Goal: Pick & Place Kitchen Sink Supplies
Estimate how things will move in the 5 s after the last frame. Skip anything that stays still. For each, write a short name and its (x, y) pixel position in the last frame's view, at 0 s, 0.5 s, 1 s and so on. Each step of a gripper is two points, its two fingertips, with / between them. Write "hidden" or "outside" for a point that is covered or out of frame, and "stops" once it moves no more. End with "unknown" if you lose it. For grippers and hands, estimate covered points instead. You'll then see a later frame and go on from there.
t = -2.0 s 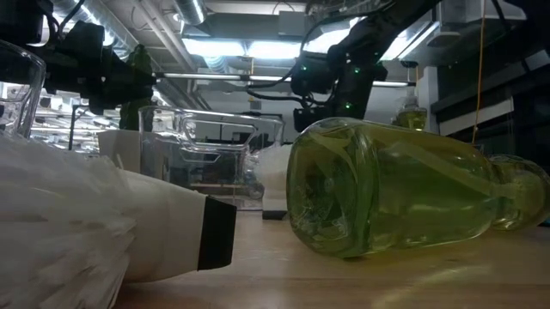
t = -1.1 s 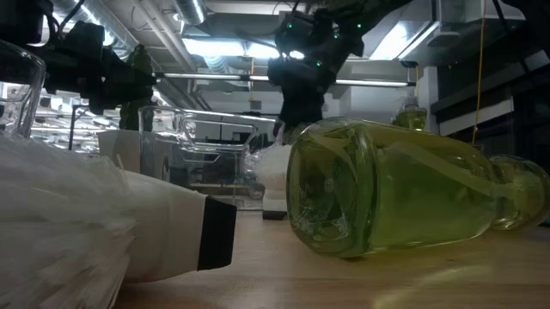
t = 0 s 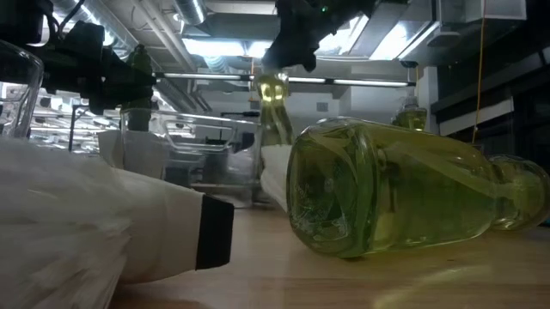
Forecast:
yellow dish soap bottle: (277, 124) (278, 94) (293, 64) (336, 46) (407, 58) (446, 83) (450, 109) (440, 134) (437, 147) stops
robot's right gripper: (264, 56)/(267, 62) (269, 30)/(272, 37) outside/(286, 7) outside (399, 5)/(404, 9) (435, 33)/(442, 35) (427, 54)/(435, 53) (423, 89)/(432, 88) (419, 92)/(434, 92) (411, 80)/(432, 78) (404, 46)/(424, 49)

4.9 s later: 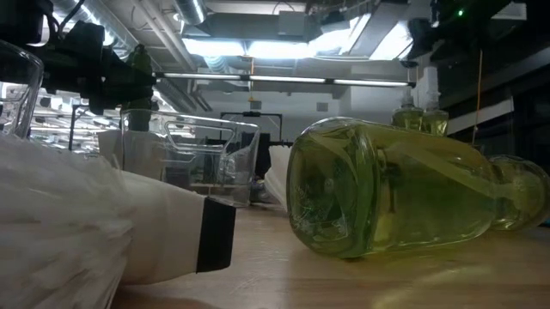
yellow dish soap bottle: (414, 188) (414, 188) (414, 188) (414, 188) (414, 188) (414, 188) (420, 188) (429, 181) (419, 153) (391, 121) (337, 83)
robot's right gripper: (408, 55)/(430, 56) (386, 18)/(399, 29) outside outside outside outside/(486, 137) outside/(481, 186) outside/(511, 213) (501, 146)/(486, 146) (444, 60)/(434, 60) (431, 59)/(424, 61)

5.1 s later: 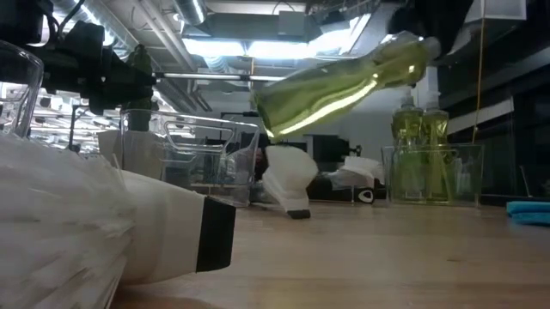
yellow dish soap bottle: (344, 87) (363, 41) (417, 47) (461, 66) (505, 84) (542, 103) (548, 126) (547, 136) (544, 125) (542, 117) (539, 112)
robot's right gripper: (447, 51)/(441, 56) outside outside outside outside outside outside outside outside outside outside

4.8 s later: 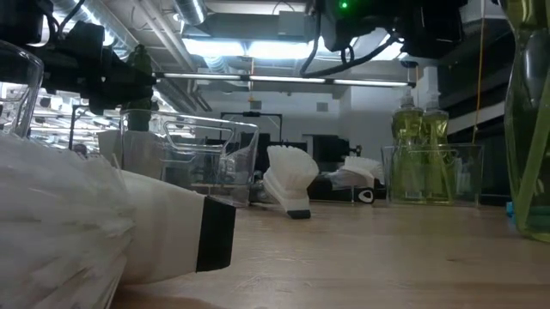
yellow dish soap bottle: (540, 112) (539, 112) (536, 110) (530, 107) (528, 107) (529, 107) (530, 107) (529, 106) (530, 105) (536, 107) (547, 116)
robot's right gripper: outside outside outside outside outside outside outside outside outside/(509, 5) outside (393, 17)/(414, 39)

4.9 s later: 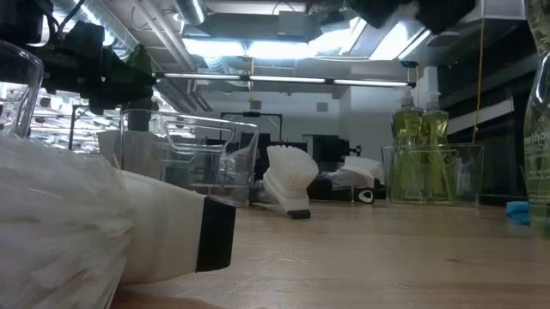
yellow dish soap bottle: (547, 116) (547, 116) (547, 116) (547, 116) (545, 115) (538, 111) (530, 108) (535, 107) (527, 53) (472, 13) (394, 6)
robot's right gripper: (418, 4)/(444, 29) outside outside outside outside outside outside outside outside outside outside

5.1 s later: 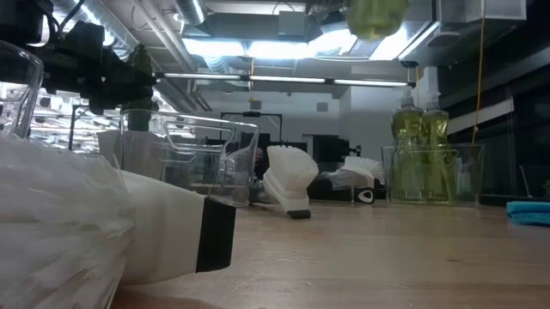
yellow dish soap bottle: (378, 4) (429, 26) (438, 77) (437, 125) (434, 139) (422, 142) stops
robot's right gripper: outside outside (421, 23)/(431, 22) (415, 70)/(426, 68) (412, 81)/(424, 80) (408, 69)/(432, 73) (402, 52)/(420, 62) (414, 19)/(424, 37) outside/(387, 17) (315, 56)/(327, 69) (297, 129)/(299, 120)

